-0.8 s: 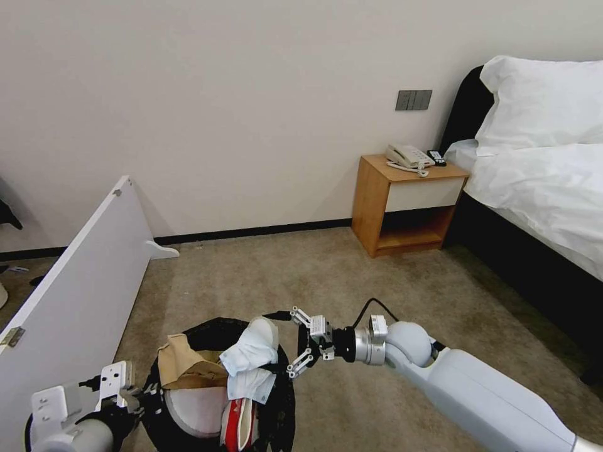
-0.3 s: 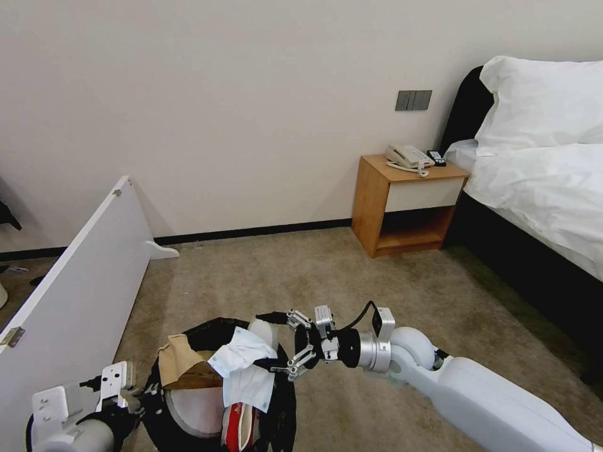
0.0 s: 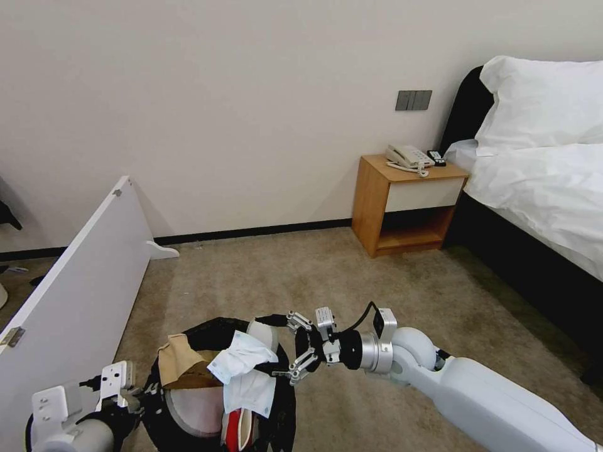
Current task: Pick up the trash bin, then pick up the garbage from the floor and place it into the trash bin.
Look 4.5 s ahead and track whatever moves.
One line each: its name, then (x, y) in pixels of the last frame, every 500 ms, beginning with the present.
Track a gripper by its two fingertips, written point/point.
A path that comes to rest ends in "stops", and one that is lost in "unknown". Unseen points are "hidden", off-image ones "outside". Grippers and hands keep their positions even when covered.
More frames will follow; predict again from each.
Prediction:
trash bin with black liner: (220, 389) (220, 390) (220, 390) (219, 389) (218, 388) (215, 382) (213, 378) stops
light blue face mask: (245, 373) (246, 366) (247, 369) (249, 371) (247, 373) (243, 366) (240, 360) stops
robot's left gripper: (166, 381)/(167, 380) (166, 382)/(167, 382) (166, 382)/(167, 381) (167, 380)/(167, 380) (165, 381)/(166, 381) (160, 373)/(161, 373) (158, 361)/(159, 361) stops
robot's right gripper: (259, 322)/(256, 367) (263, 316)/(255, 361) (265, 320)/(257, 366) (267, 333)/(265, 384) (276, 328)/(282, 385) (421, 214)/(387, 232) (485, 248)/(434, 256) (474, 260)/(422, 267) (467, 263)/(417, 270) (464, 265)/(413, 272)

